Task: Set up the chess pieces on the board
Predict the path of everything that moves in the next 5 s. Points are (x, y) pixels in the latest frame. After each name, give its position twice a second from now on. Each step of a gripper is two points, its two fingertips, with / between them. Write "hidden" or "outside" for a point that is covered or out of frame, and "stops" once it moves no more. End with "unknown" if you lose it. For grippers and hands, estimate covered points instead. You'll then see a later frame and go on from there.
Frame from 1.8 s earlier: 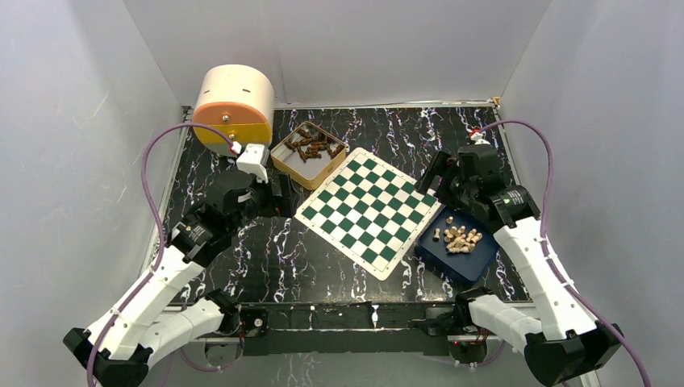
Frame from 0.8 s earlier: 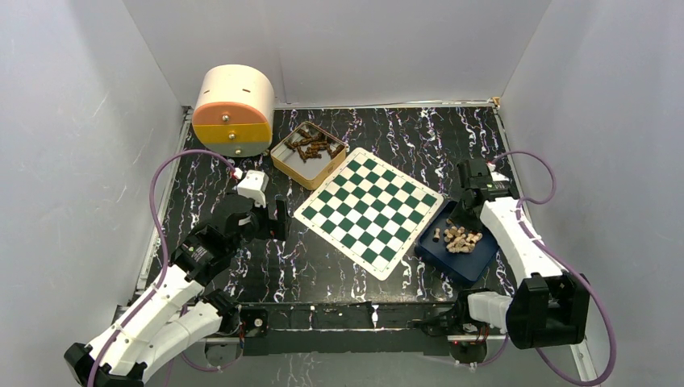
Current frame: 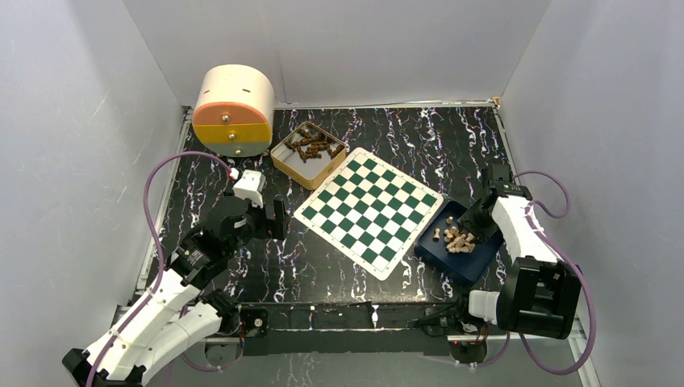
light wooden chess piece: (462, 234) (462, 237) (463, 234) (464, 221) (422, 223) (381, 238) (361, 245) (350, 239) (340, 232) stops
robot's right gripper: (462, 233)/(471, 241) (459, 239)/(467, 245) (462, 237)/(466, 240) (467, 215)/(471, 218) (423, 211)/(427, 213) (378, 237)/(382, 238) (359, 240)/(363, 240) (348, 235)/(353, 235) (338, 229)/(342, 229) (337, 229)/(341, 229) (332, 228)/(345, 228)

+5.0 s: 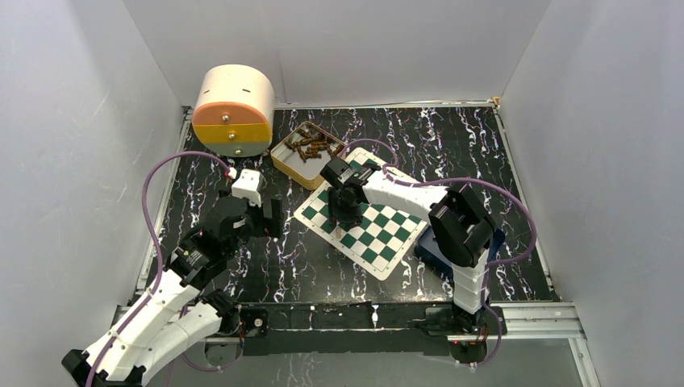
light wooden chess piece: hidden hidden hidden (449, 233) (449, 233) (449, 233) (449, 233) (450, 223) (430, 230) (404, 242) (381, 254)
robot's right gripper: (332, 228)/(345, 228) (348, 210)/(362, 210) (421, 212)/(432, 215) (448, 225)/(457, 229) (449, 232)/(457, 237) (447, 231)/(453, 235) (448, 233)/(452, 235) (452, 221)/(456, 223) (445, 206)/(449, 208) (403, 229)/(407, 230) (380, 249)/(384, 249)

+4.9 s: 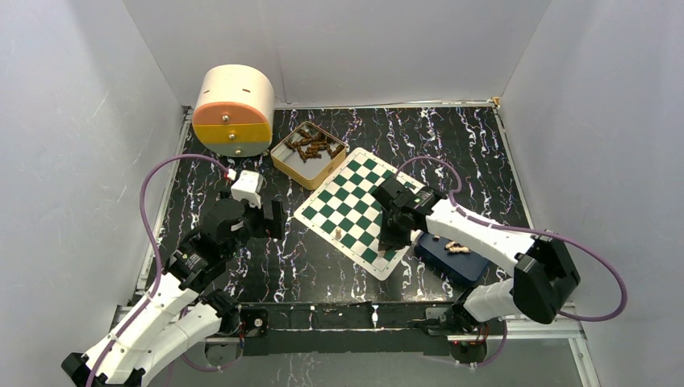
robot's right gripper: (381, 248)/(385, 248) (380, 255)/(383, 256) (379, 256)/(383, 256) (378, 256)/(385, 257) (371, 245)/(382, 247) (396, 226)/(404, 227) (446, 218)/(454, 221) (453, 216)/(463, 222) (452, 224)/(461, 229) stops

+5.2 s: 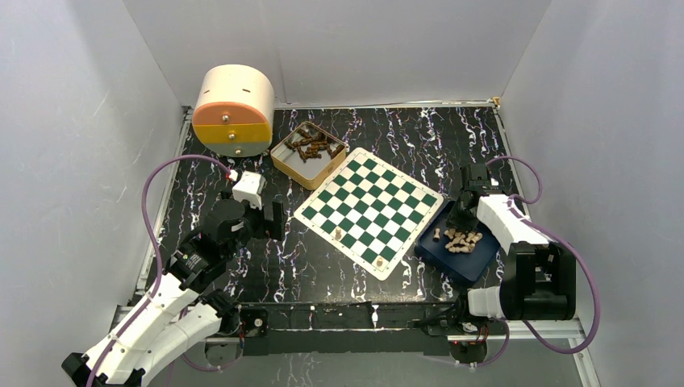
light wooden chess piece: (452, 231) (435, 231) (414, 231) (394, 231) (373, 243) (368, 247) (369, 252) stops
robot's right gripper: (453, 227)/(458, 229) (458, 216)/(462, 219) (445, 204)/(450, 206) (396, 221)/(401, 222) (371, 241)/(375, 241) (366, 242)/(371, 242) (368, 248)/(373, 248) (368, 249)/(373, 249) (366, 249)/(375, 250) (364, 245)/(377, 246) (386, 220)/(397, 222)

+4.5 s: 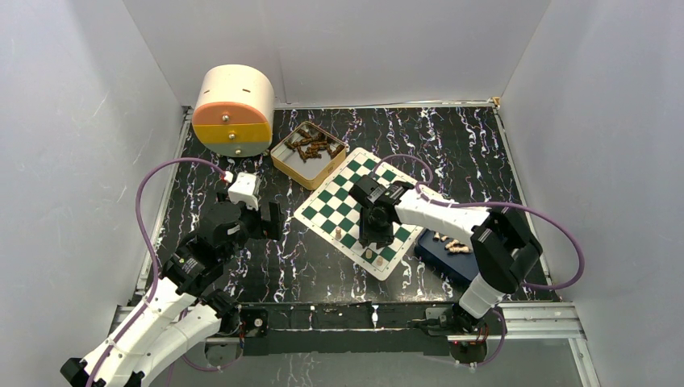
light wooden pawn: hidden (458, 232) (458, 232) (458, 232) (458, 232) (458, 232) (457, 229) (456, 226) (440, 224) (412, 228) (393, 239)
robot's right gripper: (364, 245)/(377, 246) (386, 221)/(396, 223) (440, 212)/(448, 215) (460, 221)/(466, 225) (460, 224)/(467, 228) (457, 228)/(463, 232) (458, 229)/(461, 231) (458, 229)/(460, 230) (455, 209)/(457, 210) (415, 215)/(417, 216) (391, 237)/(394, 238)

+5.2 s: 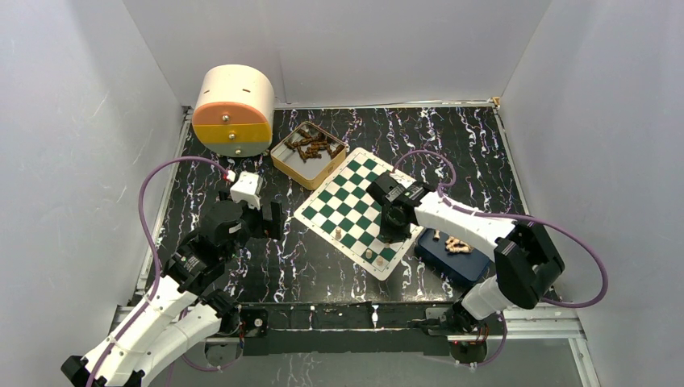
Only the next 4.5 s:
robot's left gripper: (252, 204)/(285, 212) (252, 204)/(285, 212) (252, 204)/(285, 212) (252, 204)/(285, 212) (252, 204)/(285, 212) (252, 204)/(285, 212) (257, 206)/(289, 215) (267, 217)/(298, 225) stops
robot's right gripper: (387, 240)/(390, 240) (387, 246)/(390, 246) (386, 247)/(389, 247) (386, 248)/(390, 248) (384, 248)/(392, 249) (387, 234)/(395, 235) (429, 211)/(435, 213) (466, 216)/(471, 219) (467, 220)/(472, 224) (462, 225)/(467, 229)

